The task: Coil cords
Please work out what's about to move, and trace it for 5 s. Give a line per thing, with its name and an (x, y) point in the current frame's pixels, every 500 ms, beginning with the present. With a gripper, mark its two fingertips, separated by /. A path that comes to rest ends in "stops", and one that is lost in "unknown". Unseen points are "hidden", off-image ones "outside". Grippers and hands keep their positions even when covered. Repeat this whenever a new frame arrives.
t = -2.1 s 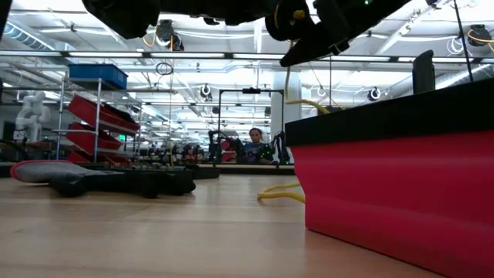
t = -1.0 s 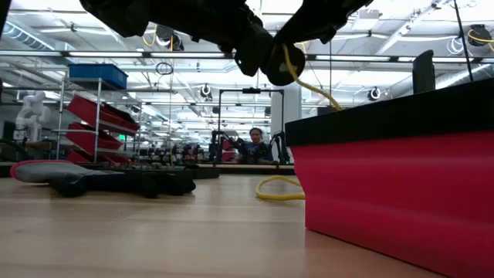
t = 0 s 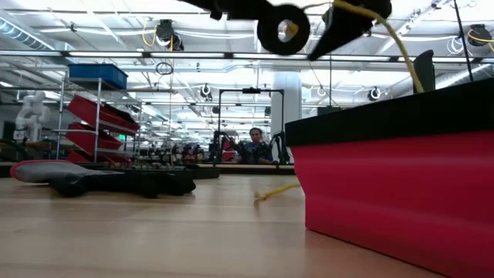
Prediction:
black spool: (283, 29) (279, 46) (280, 44) (282, 40) (293, 22) (303, 14) (303, 25) (300, 44) (296, 69) (296, 62) (288, 38)
yellow cord: (370, 97) (354, 108) (352, 108) (345, 109) (327, 115) (297, 129) (287, 136) (291, 140) (308, 137) (342, 117) (315, 123)
robot's left gripper: (281, 14)/(281, 14) (278, 30)/(278, 30) (278, 29)/(278, 29) (279, 29)/(279, 29) (289, 2)/(289, 2) (296, 5)/(296, 5) (290, 11)/(290, 11) (292, 37)/(292, 37) (297, 58)/(297, 58) (297, 45)/(297, 45) (286, 29)/(286, 29)
robot's right gripper: (310, 57)/(310, 57) (357, 53)/(356, 53) (371, 68)/(368, 68) (359, 70)/(357, 70) (341, 76)/(341, 76) (299, 67)/(299, 67) (292, 62)/(292, 62) (288, 54)/(288, 54) (297, 58)/(297, 58) (319, 64)/(319, 64) (324, 67)/(324, 67)

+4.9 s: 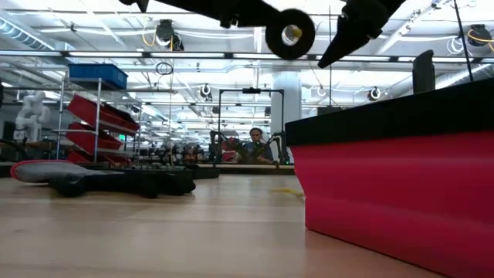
black spool: (290, 34) (281, 53) (272, 71) (272, 72) (272, 73) (276, 66) (281, 50) (283, 19) (283, 2) stops
yellow cord: (320, 120) (296, 135) (276, 147) (276, 148) (276, 148) (277, 146) (286, 138) (307, 120) (318, 110) (321, 108) (323, 107)
robot's left gripper: (288, 19)/(288, 19) (278, 50)/(278, 50) (276, 55)/(276, 55) (275, 56)/(275, 56) (274, 59)/(274, 59) (278, 52)/(278, 52) (282, 41)/(282, 41) (282, 1)/(282, 1) outside outside outside
robot's right gripper: (321, 66)/(321, 66) (343, 54)/(343, 54) (371, 52)/(371, 52) (428, 58)/(428, 58) (470, 18)/(470, 18) (377, 37)/(377, 38) (346, 84)/(351, 84) (332, 82)/(340, 82) (330, 82)/(340, 83) (324, 87)/(335, 87) (322, 91)/(330, 91)

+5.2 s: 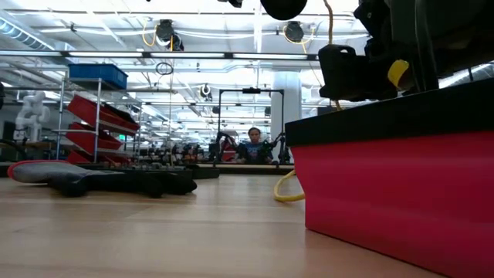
black spool: (284, 2) (293, 2) (314, 20) (316, 29) hidden hidden hidden hidden hidden hidden hidden
yellow cord: (323, 107) (310, 112) (304, 123) (323, 116) (342, 86) (334, 77) (330, 75) (331, 71) (332, 69) stops
robot's left gripper: outside outside (317, 8)/(317, 8) (315, 16)/(315, 16) outside outside outside outside outside outside outside
robot's right gripper: (324, 92)/(328, 91) (306, 100)/(306, 100) (297, 77)/(297, 77) (315, 67)/(315, 67) (342, 71)/(342, 71) (317, 58)/(317, 58) (311, 56)/(315, 55) (335, 23)/(340, 21) outside outside (348, 23)/(352, 24)

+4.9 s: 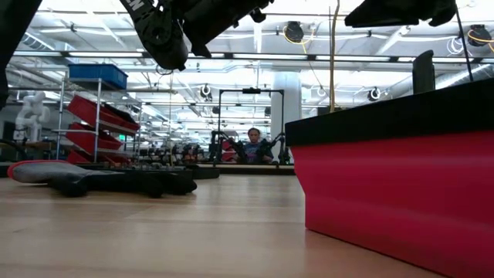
yellow cord: (333, 66) (332, 66) (342, 63) (340, 63) (306, 54) hidden (372, 59) (379, 55) (357, 63) (366, 60) (366, 60)
robot's right gripper: (349, 22)/(353, 23) (348, 21)/(353, 22) (384, 25)/(385, 26) (366, 55)/(369, 55) (362, 77)/(365, 76) (347, 55)/(351, 53) (350, 71)/(354, 69) (383, 67)/(386, 66) (379, 36)/(382, 36) (361, 42)/(364, 40) (359, 50)/(362, 48)

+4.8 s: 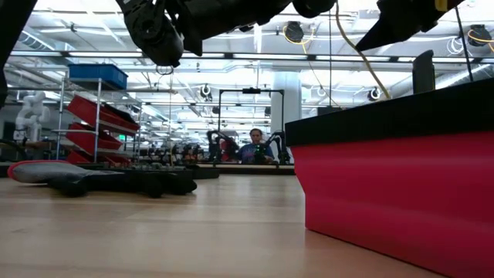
black spool: (313, 2) (315, 1) (322, 3) (324, 28) (330, 55) (336, 37) (330, 6) (329, 1) stops
yellow cord: (365, 60) (367, 59) (345, 67) (342, 76) (358, 78) (383, 66) (370, 61) (394, 52) (408, 48) (400, 51) (390, 54)
robot's left gripper: outside outside outside (313, 8)/(313, 8) (324, 41)/(324, 41) (333, 15)/(333, 15) outside outside outside stops
robot's right gripper: (360, 47)/(363, 45) (357, 52)/(360, 51) (330, 58)/(330, 58) (315, 42)/(315, 42) (317, 35)/(317, 35) (357, 40)/(357, 40) (356, 39)/(356, 39) (364, 41)/(363, 41) (388, 34)/(387, 35) (404, 32)/(403, 33) (408, 32)/(407, 34)

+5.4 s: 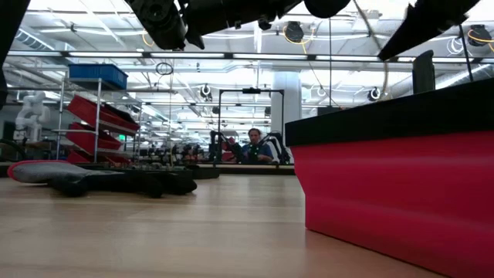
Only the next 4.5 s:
black spool: (327, 2) (330, 18) (329, 44) (328, 74) (326, 57) (324, 39) (324, 39) (324, 39) (325, 37) (330, 34)
yellow cord: (382, 57) (330, 76) (322, 91) (321, 100) (328, 114) (336, 127) (337, 127) (338, 127) (336, 124) (324, 121)
robot's left gripper: outside (323, 2)/(323, 2) (324, 25)/(324, 25) (325, 59)/(325, 59) (327, 48)/(327, 48) (322, 22)/(322, 22) (321, 23)/(321, 23) (321, 22)/(321, 22) (321, 21)/(321, 21) (327, 10)/(327, 10)
robot's right gripper: (385, 55)/(385, 55) (330, 71)/(330, 71) (318, 63)/(318, 63) (321, 52)/(321, 52) (359, 52)/(359, 52) (363, 53)/(363, 53) (380, 52)/(380, 54) (363, 91)/(364, 89) (359, 87)/(359, 86) (337, 103)/(337, 103)

